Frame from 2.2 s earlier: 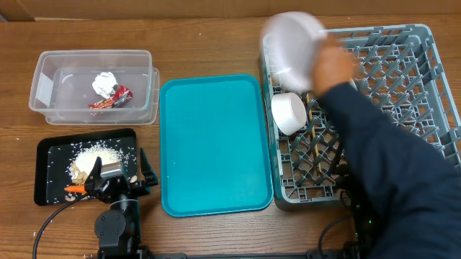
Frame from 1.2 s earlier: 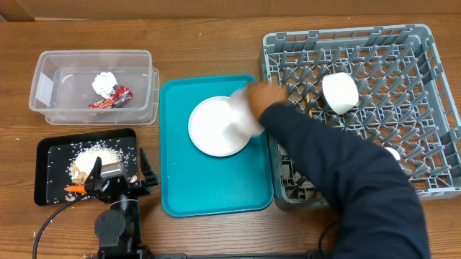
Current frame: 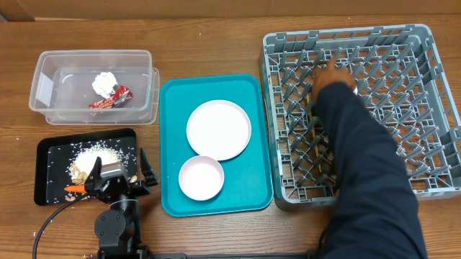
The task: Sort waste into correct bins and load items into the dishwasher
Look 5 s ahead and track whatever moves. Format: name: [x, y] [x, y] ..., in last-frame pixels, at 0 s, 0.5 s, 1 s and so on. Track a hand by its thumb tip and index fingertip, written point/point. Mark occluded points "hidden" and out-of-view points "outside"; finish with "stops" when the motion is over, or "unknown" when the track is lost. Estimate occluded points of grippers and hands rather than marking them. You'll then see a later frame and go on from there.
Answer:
pale green-white bowl: [340, 93] [345, 93] [297, 125] [236, 164] [248, 168] stops
carrot: [86, 189] [86, 189] [86, 189] [86, 189] hidden hidden hidden hidden [169, 147] [170, 160] [173, 172]
black tray: [86, 167] [86, 167] [86, 167] [86, 167] [85, 162] [95, 184] [101, 197] [101, 197] [101, 197] [80, 194] [66, 181]
rice and peanut scraps: [97, 165] [97, 165] [97, 165] [97, 165] [96, 162] [103, 185] [108, 199] [107, 200] [107, 201] [88, 195] [91, 177]
hand on the right: [316, 72]/[332, 59] [321, 79]/[334, 65] [278, 119]/[285, 106] [223, 167]/[222, 157] [220, 189]/[216, 175] [187, 201]/[181, 201] [168, 199]/[162, 203] [169, 174]/[167, 168] [171, 150]/[172, 133] [166, 135]/[170, 117] [148, 129]/[158, 116]
hand on the left: outside outside outside outside [82, 174]/[94, 189] [89, 188]/[103, 200] [90, 201]/[104, 213] [80, 214]/[94, 227] [71, 227]/[85, 240] outside outside

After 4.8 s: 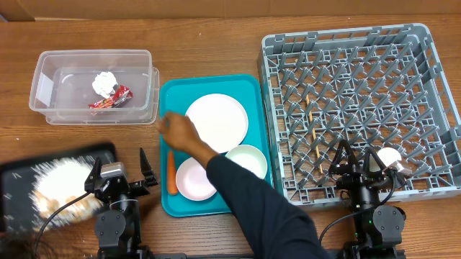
black tray: [59, 191] [76, 165] [20, 183] [105, 166] [190, 149] [239, 145] [226, 160] [211, 166] [167, 151] [84, 148] [56, 189]
rice and peanut scraps: [68, 190] [124, 158] [58, 165] [141, 156] [224, 146] [248, 154] [206, 177] [203, 183] stops
hand on the right: [160, 130]/[166, 114] [130, 128]/[145, 117] [153, 129]/[166, 123] [207, 119]/[216, 111] [261, 108]/[265, 98] [286, 109]/[284, 98] [250, 132]/[254, 122] [216, 154]/[235, 145] [202, 140]/[207, 125] [166, 112]/[155, 91] [139, 115]/[143, 104]
hand on the left: outside [10, 200]/[37, 219] outside outside outside [12, 245]/[1, 253] outside outside outside [84, 254]/[74, 222] outside

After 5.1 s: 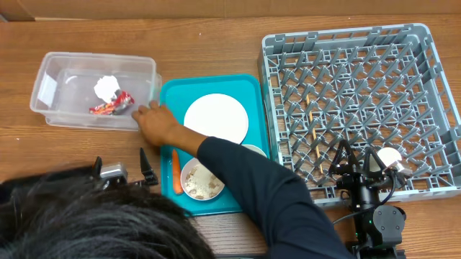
black tray: [50, 198] [71, 176] [71, 176] [71, 176] [71, 176] [71, 176] [71, 176] [71, 176] [71, 176] [74, 176] [76, 176]
red wrapper: [113, 104] [107, 106] [117, 55] [138, 69] [159, 83] [171, 92] stops
crumpled white napkin: [107, 88] [109, 89] [137, 56] [157, 70] [177, 84] [188, 93] stops
small white paper scrap: hidden hidden [115, 113] [115, 111] [115, 109] [125, 105] [149, 101] [174, 96] [185, 94] stops
hand on the right: [134, 115]/[140, 106] [98, 99]/[105, 81] [135, 66]/[140, 49] [131, 66]/[135, 51] [126, 65]/[130, 52] [134, 68]/[136, 56] [158, 78]/[160, 63] [183, 87]/[184, 69] [220, 45]/[224, 30] outside outside

